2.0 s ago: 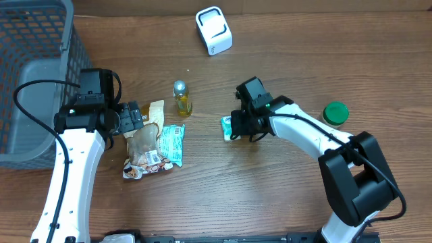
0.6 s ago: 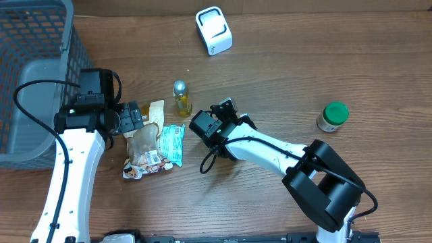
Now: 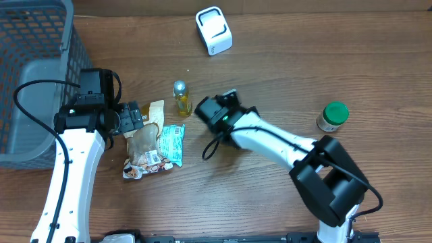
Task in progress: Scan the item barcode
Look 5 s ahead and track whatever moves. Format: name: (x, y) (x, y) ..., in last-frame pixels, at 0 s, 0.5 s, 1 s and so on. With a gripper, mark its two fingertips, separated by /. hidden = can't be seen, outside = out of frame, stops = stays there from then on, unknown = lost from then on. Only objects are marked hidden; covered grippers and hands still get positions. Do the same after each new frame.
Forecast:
robot's right gripper: (238, 127)/(257, 118) (249, 128)/(252, 128) (241, 123)/(249, 122) (235, 130)/(262, 124) (234, 131)/(263, 124) stops

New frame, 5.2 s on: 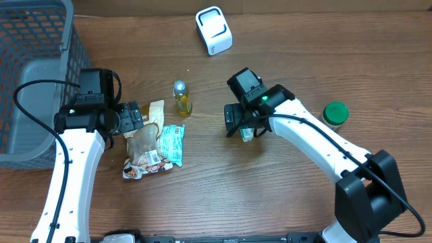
robot's right gripper: (232, 121)/(264, 117) (238, 125)/(260, 123) (240, 130)/(258, 128) (240, 129)/(257, 127) (242, 130)/(255, 129) (243, 130)/(252, 129) (244, 130)/(249, 130) (247, 129)/(249, 129) (240, 126)/(251, 127) stops

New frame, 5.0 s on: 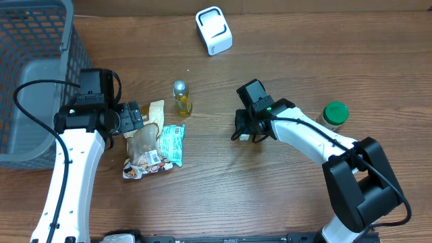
teal Kleenex tissue pack: (245, 129) (245, 129) (246, 131) (247, 133) (246, 135) (242, 137) (243, 142) (245, 147) stops
robot's right gripper: (239, 125)/(250, 125) (241, 125)/(249, 125) (243, 126)/(247, 126) (246, 128)/(247, 128) (243, 130)/(244, 130) (241, 135)/(241, 135) (242, 138)/(242, 138) (244, 143)/(244, 143) (247, 149)/(247, 149) (247, 149)/(246, 148) (245, 145)/(245, 144)

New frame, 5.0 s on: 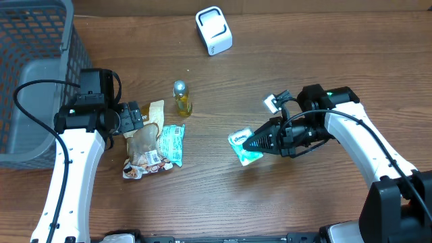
teal Kleenex tissue pack: (245, 146) (245, 141) (249, 136) (253, 125) (252, 108) (252, 32) (229, 17) hidden hidden hidden hidden
robot's right gripper: (245, 145)/(245, 144) (244, 139)/(244, 138) (248, 135)/(248, 135) (251, 126)/(251, 126) (251, 105)/(252, 105) (252, 31)/(253, 31) (229, 8)/(230, 8) (216, 15)/(217, 14) (214, 22)/(214, 22) (217, 23)/(218, 22) (230, 35)/(232, 34)

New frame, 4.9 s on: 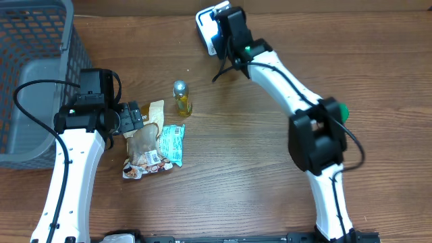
teal Kleenex tissue pack: hidden hidden (269, 132) (269, 132) (269, 132) (274, 133) (280, 134) (285, 132) (290, 129) (296, 125) (296, 125)
robot's right gripper: (226, 35)/(227, 34) (263, 88)/(266, 88) (268, 126)/(272, 126) (263, 128)/(281, 126) (255, 113)/(273, 112) (245, 123)/(261, 123) (254, 140)/(270, 139) (269, 140)/(285, 139) (243, 117)/(274, 118) stops

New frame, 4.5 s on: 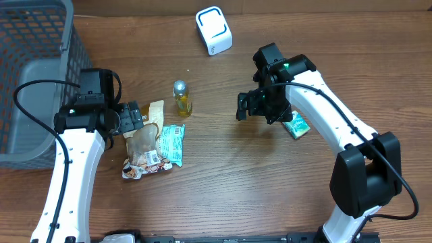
small yellow bottle with silver cap: (182, 99) (182, 99) (182, 99) (182, 99) (182, 99) (182, 99) (182, 99) (183, 99) (184, 99) (186, 101) (206, 97)
robot's right gripper: (240, 118)/(271, 119) (240, 118)/(271, 119) (240, 118)/(271, 119) (239, 117)/(271, 118) (231, 116)/(261, 118) (194, 91)/(228, 85) (172, 89)/(205, 82) (170, 90)/(198, 84) (176, 95)/(196, 91) (183, 95)/(193, 93) (209, 84)/(219, 83)

